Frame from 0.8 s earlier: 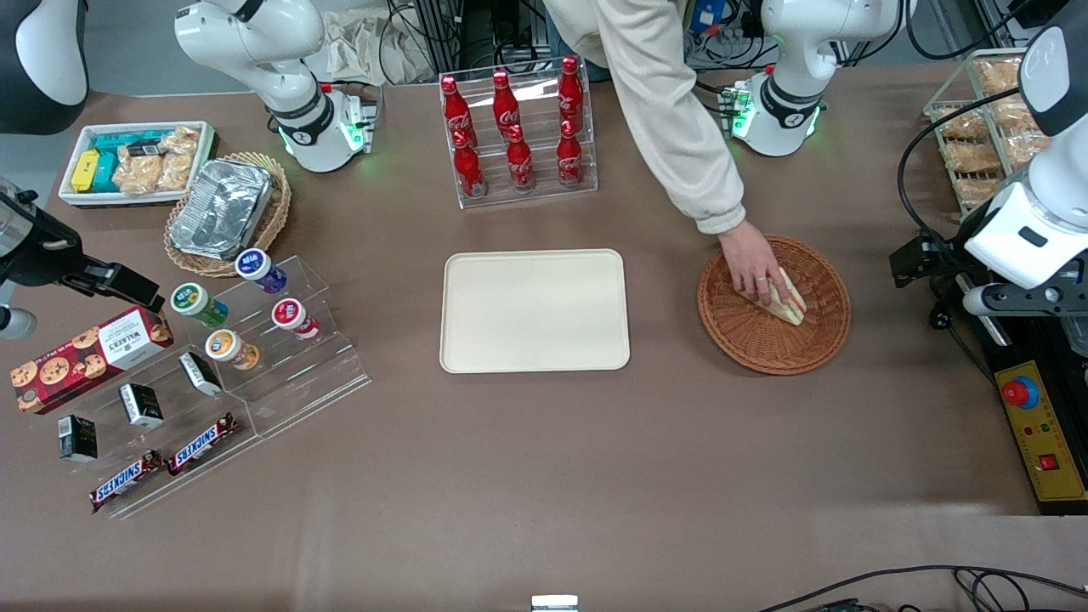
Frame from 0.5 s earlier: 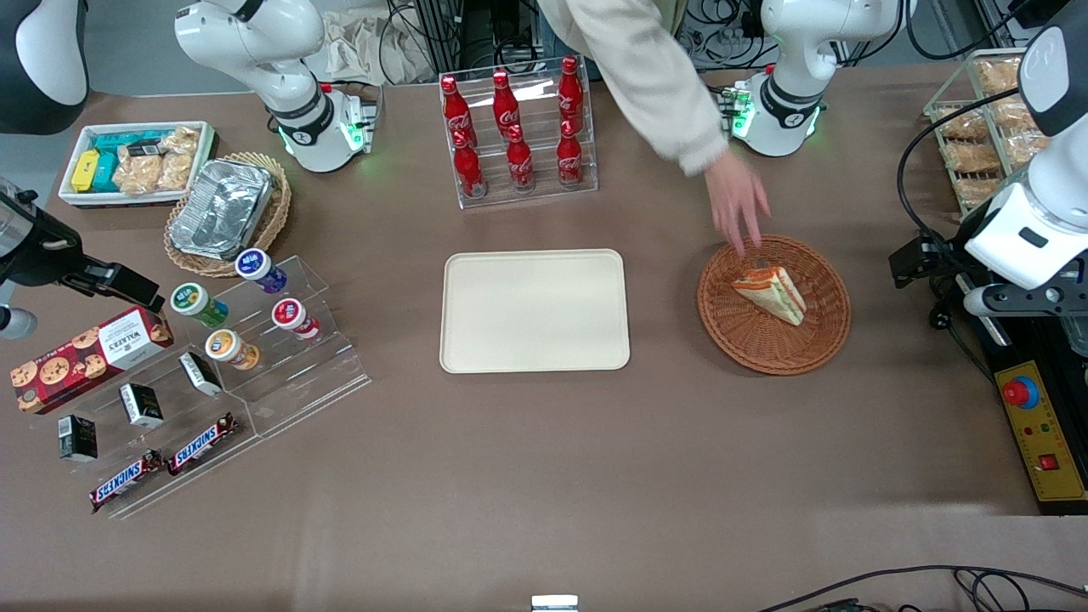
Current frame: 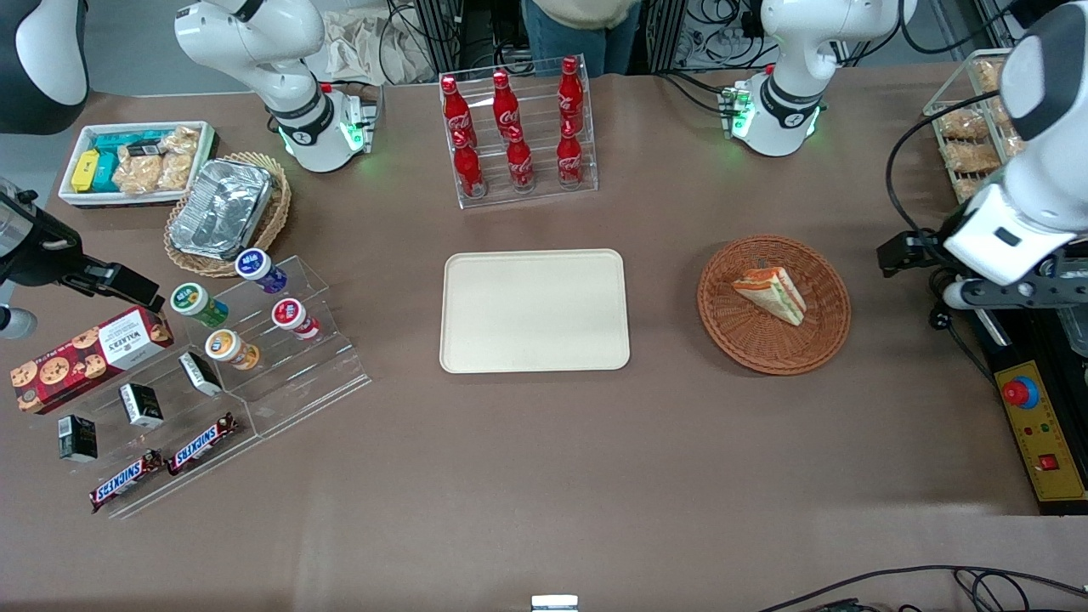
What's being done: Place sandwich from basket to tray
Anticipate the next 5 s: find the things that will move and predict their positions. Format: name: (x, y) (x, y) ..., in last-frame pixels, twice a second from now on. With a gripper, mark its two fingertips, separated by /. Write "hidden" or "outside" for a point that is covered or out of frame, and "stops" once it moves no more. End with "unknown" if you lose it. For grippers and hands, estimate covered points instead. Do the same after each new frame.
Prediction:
wrapped triangular sandwich: (772, 294) (772, 294) (772, 294) (772, 295) (772, 295) (778, 295) (797, 294) (817, 293) (792, 297) (723, 305) (650, 319)
gripper: (887, 273)/(955, 270) (840, 261)/(892, 246) (798, 287)/(835, 257) (774, 304)/(803, 271) (762, 301)/(787, 271) (769, 297)/(778, 285) (803, 293)/(810, 286) (830, 281)/(840, 275) (805, 278)/(816, 274) (714, 280)/(725, 278) (636, 290)/(647, 290)

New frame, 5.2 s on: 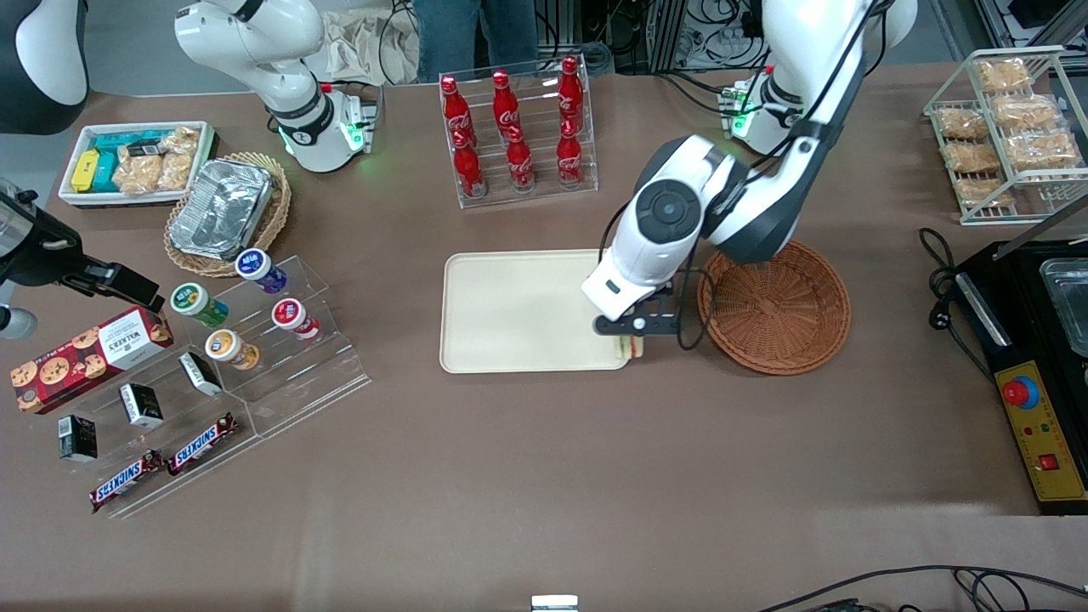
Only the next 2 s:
wrapped triangular sandwich: (626, 326) (595, 333) stops
gripper: (617, 302)/(627, 302) (588, 317)/(597, 317) (587, 319)/(604, 320) (617, 311)/(667, 312) (743, 295)/(803, 304)

